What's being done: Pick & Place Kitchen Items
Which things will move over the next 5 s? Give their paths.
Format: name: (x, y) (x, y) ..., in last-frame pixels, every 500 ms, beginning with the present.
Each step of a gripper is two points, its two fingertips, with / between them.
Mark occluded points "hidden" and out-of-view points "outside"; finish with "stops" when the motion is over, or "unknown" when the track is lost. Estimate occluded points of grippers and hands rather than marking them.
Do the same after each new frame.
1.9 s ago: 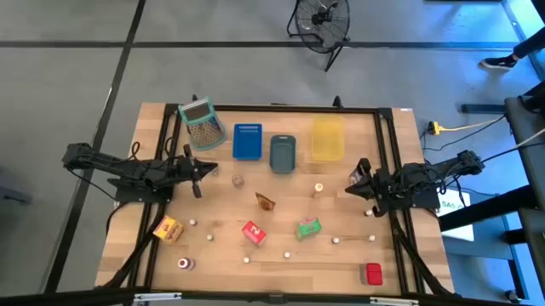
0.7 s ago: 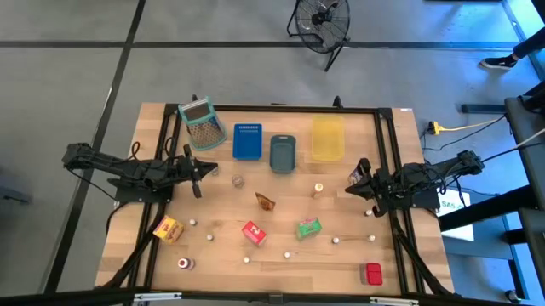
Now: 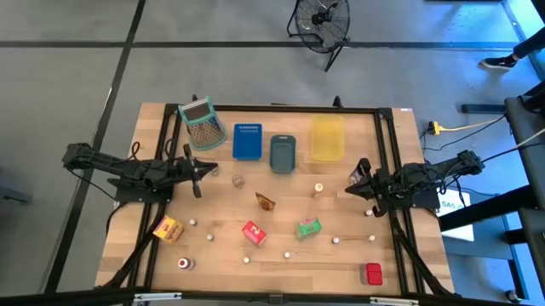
robot's left gripper: (218, 165)/(218, 166) (218, 163)/(218, 164) (216, 161)/(216, 162) (216, 156)/(216, 165) (235, 166)/(234, 178) (254, 180)/(251, 190) (265, 180)/(262, 189) (267, 193)/(261, 202) (268, 188)/(264, 197) (269, 192)/(264, 201) (269, 194)/(265, 203)

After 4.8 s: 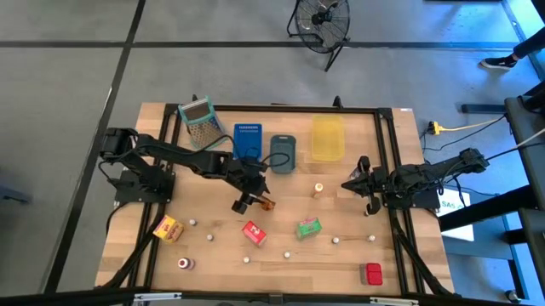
brown snack pouch: (266, 201) (267, 202) (267, 201) (266, 195) (264, 182) (252, 153) (251, 125) (251, 119) (251, 129) stops
robot's left gripper: (269, 194)/(265, 203) (267, 196)/(265, 201) (266, 197)/(266, 197) (267, 192)/(267, 192) (266, 181)/(266, 181) (257, 145)/(257, 145) (252, 118)/(252, 118) (251, 119)/(251, 119) (251, 125)/(251, 125) stops

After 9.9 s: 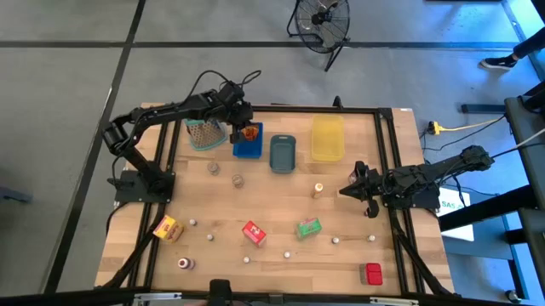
robot's left gripper: (251, 124)/(251, 125) (250, 120)/(250, 123) (249, 115)/(250, 119) (247, 136)/(246, 139) (248, 162)/(247, 165) (244, 186)/(243, 189) (244, 193)/(243, 195) stops
robot's right gripper: (339, 192)/(339, 192) (339, 192)/(339, 192) (341, 190)/(341, 190) (344, 189)/(343, 186) (343, 193)/(340, 180) (330, 190)/(329, 177) (316, 186)/(318, 174) (319, 189)/(322, 178) (316, 193)/(319, 182) stops

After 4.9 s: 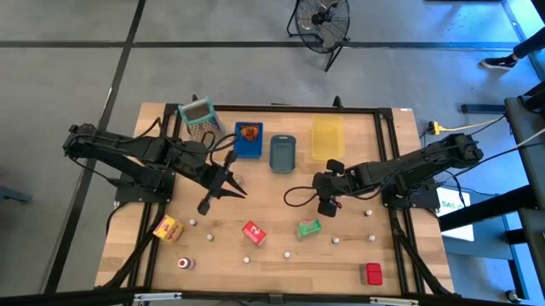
small white-capped bottle: (318, 190) (316, 190) (313, 180) (301, 159) (290, 147) (286, 144) stops
robot's right gripper: (316, 194)/(318, 186) (316, 193)/(318, 186) (312, 184)/(314, 178) (303, 156)/(305, 150) (291, 144)/(293, 138) stops

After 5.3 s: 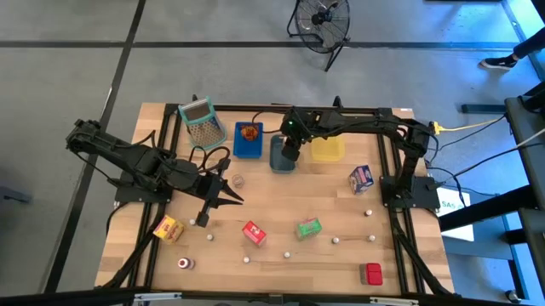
robot's right gripper: (286, 143)/(289, 138) (286, 143)/(289, 137) (286, 144)/(289, 137) (285, 147)/(290, 136) (285, 146)/(290, 134) (288, 151)/(291, 138) (319, 172)/(320, 157) (320, 188)/(320, 173) (318, 214)/(316, 199) (315, 227)/(309, 211) (314, 230)/(308, 214)

